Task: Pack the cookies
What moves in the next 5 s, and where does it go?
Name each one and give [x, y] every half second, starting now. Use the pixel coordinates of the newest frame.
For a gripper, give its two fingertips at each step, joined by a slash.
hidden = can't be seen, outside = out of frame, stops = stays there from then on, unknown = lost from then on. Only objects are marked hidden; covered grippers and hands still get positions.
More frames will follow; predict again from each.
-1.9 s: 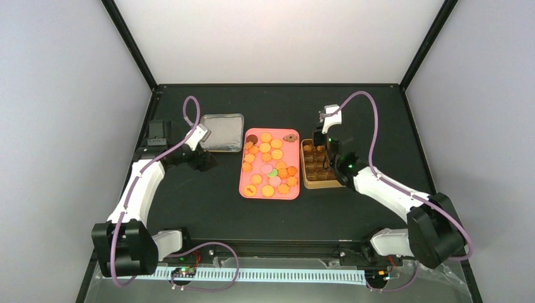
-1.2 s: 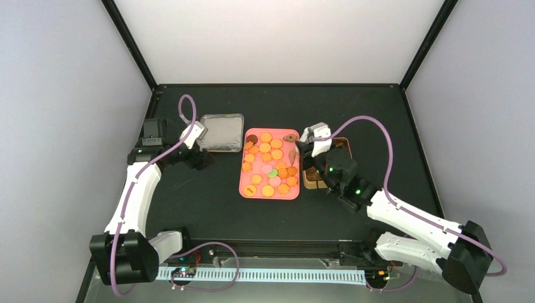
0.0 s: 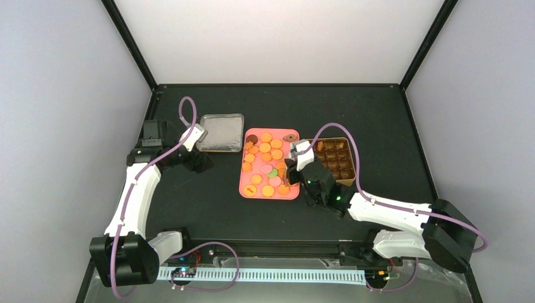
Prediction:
white-handled metal tongs: [290, 165] [294, 166] [293, 163] [293, 164] [294, 165] [297, 164] [300, 162] [299, 163] [300, 166] stops
orange flower cookie: [283, 189] [283, 189] [284, 189] [284, 189] [286, 189] [291, 187] stops
robot's right gripper: [285, 152]/[293, 148] [289, 151]/[297, 148] [288, 150]/[294, 148] [289, 151]/[298, 148] [288, 153]/[299, 149] [292, 151]/[297, 150] [299, 145]/[302, 144] [292, 148]/[301, 145] [294, 154]/[304, 151] [295, 158]/[305, 155] [296, 159]/[304, 157]

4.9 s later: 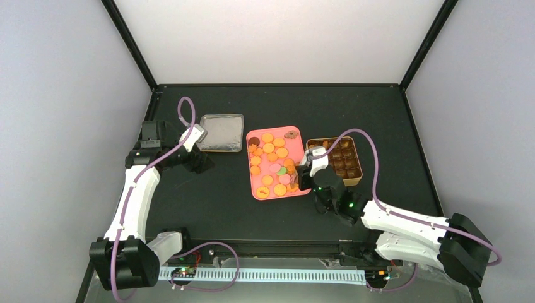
white-handled metal tongs: [301, 169] [300, 170] [301, 169] [319, 152] [336, 135] [338, 130] [341, 130] [344, 134] [348, 149] [353, 180] [358, 211]
orange flower cookie: [295, 186] [295, 186] [296, 185] [312, 165] [328, 145] [332, 142] [334, 142] stops
robot's left gripper: [204, 140]/[218, 155] [204, 140]/[218, 155] [204, 141]/[218, 156] [204, 141]/[218, 156] [205, 141]/[218, 156] [205, 141]/[218, 156] [207, 141]/[220, 156] [207, 141]/[220, 156] [207, 142]/[220, 156] [223, 144]/[233, 159] [227, 144]/[236, 160]
robot's right gripper: [297, 159]/[304, 157] [295, 161]/[306, 159] [297, 161]/[305, 159] [309, 144]/[317, 142] [338, 117]/[346, 118] [339, 108]/[348, 109] [335, 108]/[347, 108] [341, 103]/[348, 103] [346, 111]/[347, 111] [347, 111]/[348, 111] [338, 145]/[354, 148]

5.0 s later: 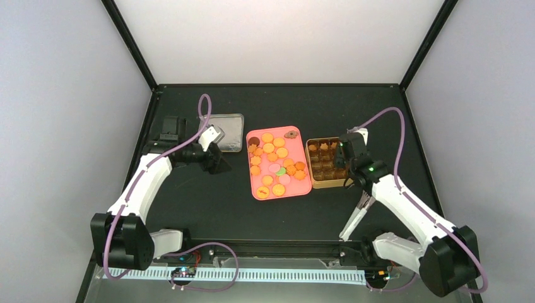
pink cookie tray: [278, 163] [278, 163] [278, 163] [278, 163] [278, 163] [278, 163] [275, 163] [259, 164] [244, 164] stops
gold compartment tin: [334, 162] [334, 162] [334, 162] [334, 162] [334, 162] [334, 162] [330, 161] [313, 161] [299, 162] stops
silver tin lid: [222, 133] [222, 133] [222, 133] [222, 133] [222, 133] [222, 133] [222, 133] [212, 133] [201, 132] stops
white-handled metal tongs: [359, 213] [362, 214] [364, 214] [361, 211] [364, 199] [382, 165] [379, 145] [346, 150] [327, 134] [294, 134] [267, 151]
orange flower cookie: [324, 146] [324, 146] [324, 146] [324, 146] [324, 146] [324, 146] [321, 145] [306, 144] [292, 145] [290, 146] hidden
orange flower cookie: [334, 146] [334, 146] [334, 146] [334, 146] [334, 146] [334, 146] [332, 145] [317, 144] [303, 145] [301, 146] hidden
orange flower cookie: [299, 175] [299, 175] [299, 175] [299, 175] [299, 175] [299, 175] [296, 176] [279, 179] [264, 180] stops
robot's right gripper: [339, 146]/[355, 149] [343, 167]/[361, 171] [350, 192]/[368, 201] [356, 203]/[366, 209] [358, 199]/[362, 202] [384, 162]/[388, 165] [380, 144]/[384, 145] [343, 142]/[347, 143] [326, 125]/[330, 125] [289, 126]/[293, 126] [261, 149]/[263, 148]

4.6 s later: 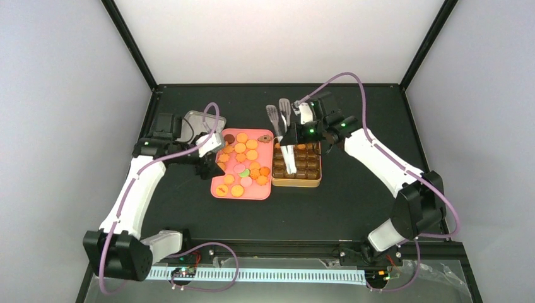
white-handled metal tongs: [284, 136] [262, 156] [249, 166] [240, 169] [237, 166] [238, 167] [242, 167] [243, 168] [243, 168] [242, 167] [250, 159]
robot's left gripper: [225, 143]/[231, 166] [233, 144]/[232, 167] [236, 150]/[231, 164] [236, 162]/[233, 169] [235, 171]/[235, 171] [241, 175]/[241, 175] [247, 175]/[247, 175] [248, 179]/[248, 180] [248, 179]/[248, 179] [248, 179]/[247, 179] [245, 168]/[245, 182]
robot's right gripper: [280, 133]/[283, 133] [256, 153]/[258, 154] [240, 164]/[242, 164] [229, 168]/[231, 168] [225, 165]/[235, 163] [250, 143]/[265, 133] [264, 156]/[272, 135] [255, 160]/[258, 139] [243, 159]/[246, 144] [238, 155]/[240, 147] [243, 149]/[245, 145]

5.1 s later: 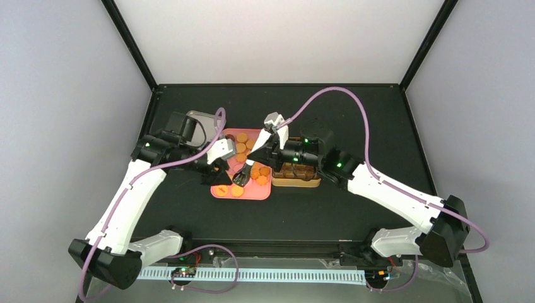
white-handled metal tongs: [253, 157] [252, 161] [256, 165] [260, 168] [264, 169] [269, 150] [299, 139] [310, 135] [312, 135] [316, 134] [318, 133]
orange flower cookie: [262, 180] [262, 180] hidden hidden [260, 178] [258, 165] hidden hidden hidden hidden [317, 145]
robot's left gripper: [237, 160]/[239, 174] [204, 150]/[213, 161] stops
robot's right gripper: [246, 146]/[249, 142] [239, 152]/[243, 148] [245, 152]/[250, 147] [251, 164]/[259, 158] [257, 165]/[263, 160] [261, 137]/[269, 133] [307, 113]/[315, 111] [306, 120]/[314, 118] [306, 120]/[316, 117] [307, 119]/[315, 117] [311, 118]/[317, 117]

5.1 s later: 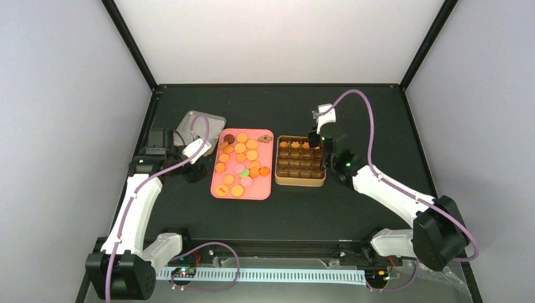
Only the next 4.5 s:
white-handled metal tongs: [318, 133] [300, 140] [253, 157] [233, 166] [231, 171] [235, 171] [239, 170] [243, 169] [242, 162] [239, 155]
robot's right gripper: [315, 116]/[320, 115] [295, 122]/[301, 120] [238, 155]/[244, 151] [218, 160]/[224, 155] [220, 165]/[226, 158] [230, 166]/[235, 161] [233, 161]/[236, 158] [234, 161]/[237, 158] [233, 150]/[240, 144] [231, 148]/[237, 143]

